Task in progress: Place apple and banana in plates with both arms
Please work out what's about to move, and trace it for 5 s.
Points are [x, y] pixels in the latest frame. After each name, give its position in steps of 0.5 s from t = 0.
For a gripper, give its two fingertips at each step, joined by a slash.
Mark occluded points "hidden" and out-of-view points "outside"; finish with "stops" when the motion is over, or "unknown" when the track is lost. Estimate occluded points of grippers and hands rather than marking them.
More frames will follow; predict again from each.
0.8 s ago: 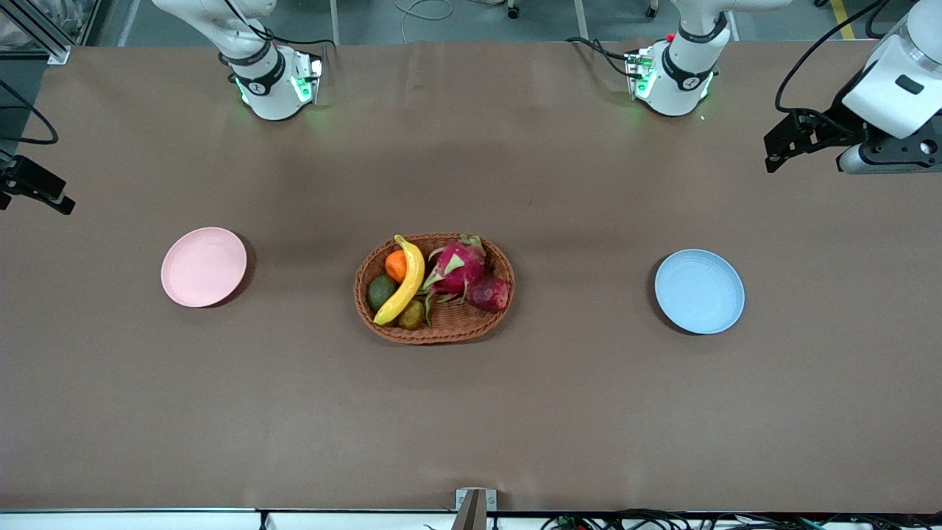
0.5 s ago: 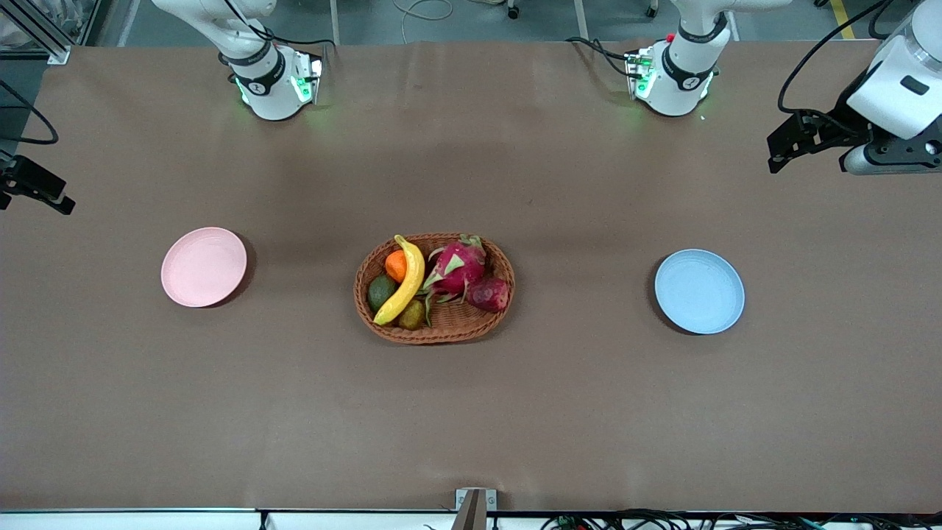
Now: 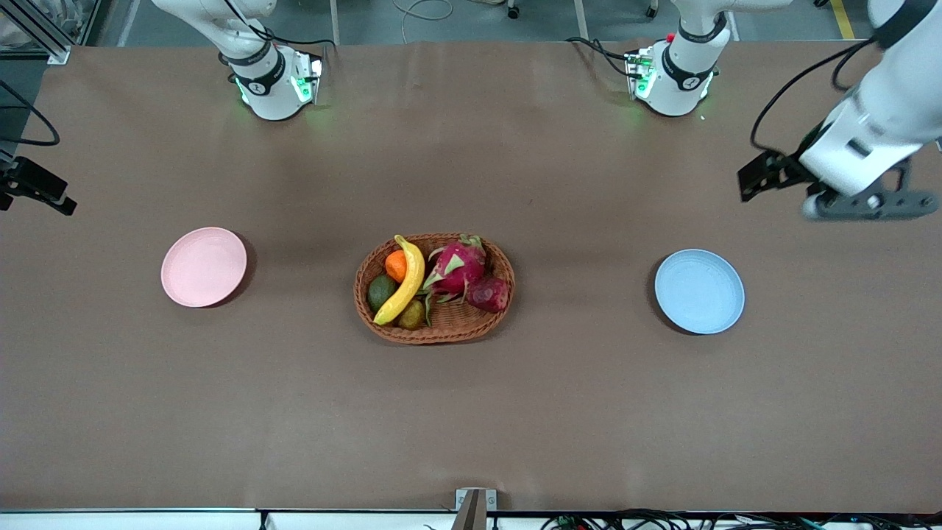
dark red apple: [489, 294] [489, 294] [489, 294] [489, 294] [489, 294] [489, 294] [489, 294] hidden [611, 299] [673, 299] [711, 294]
robot's left gripper: [743, 198]/[803, 197] [616, 270]/[664, 256] [526, 303]/[559, 276] [488, 317]/[512, 287] [481, 315]/[505, 285] [477, 309]/[500, 279] [478, 307]/[499, 281] [482, 307]/[503, 281] [553, 304]/[578, 275] [671, 315]/[699, 289] [705, 307]/[732, 286]
robot's right gripper: [12, 206]/[71, 210] [83, 249]/[137, 249] [138, 279]/[190, 276] [215, 283]/[263, 287] [309, 296]/[350, 309] [363, 289]/[399, 308] [381, 284]/[410, 303] [385, 287]/[409, 303] [393, 286]/[415, 300] [396, 285]/[418, 298] [402, 288]/[416, 295]

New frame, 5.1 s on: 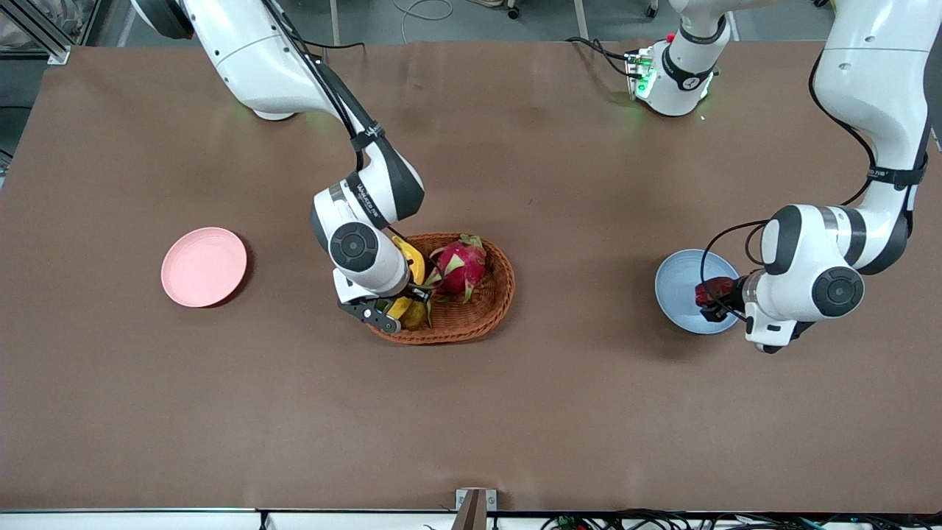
yellow banana: [405, 281] [376, 281] [247, 282] [179, 270] [189, 260] [203, 262] [216, 256] stops
robot's left gripper: [707, 307]/[734, 286] [699, 305]/[728, 283] [734, 315]/[771, 289] [790, 255]/[846, 238] [787, 185]/[850, 179] [782, 167]/[844, 162] [781, 166]/[843, 161] [781, 163]/[844, 160] stops
robot's right gripper: [401, 288]/[416, 295] [372, 288]/[388, 294] [241, 286]/[258, 289] [176, 272]/[191, 271] [190, 260]/[205, 259] [197, 258]/[213, 256] [177, 259]/[212, 255] [95, 255]/[138, 253] [42, 246]/[92, 249] [48, 228]/[103, 235] outside/[55, 223]

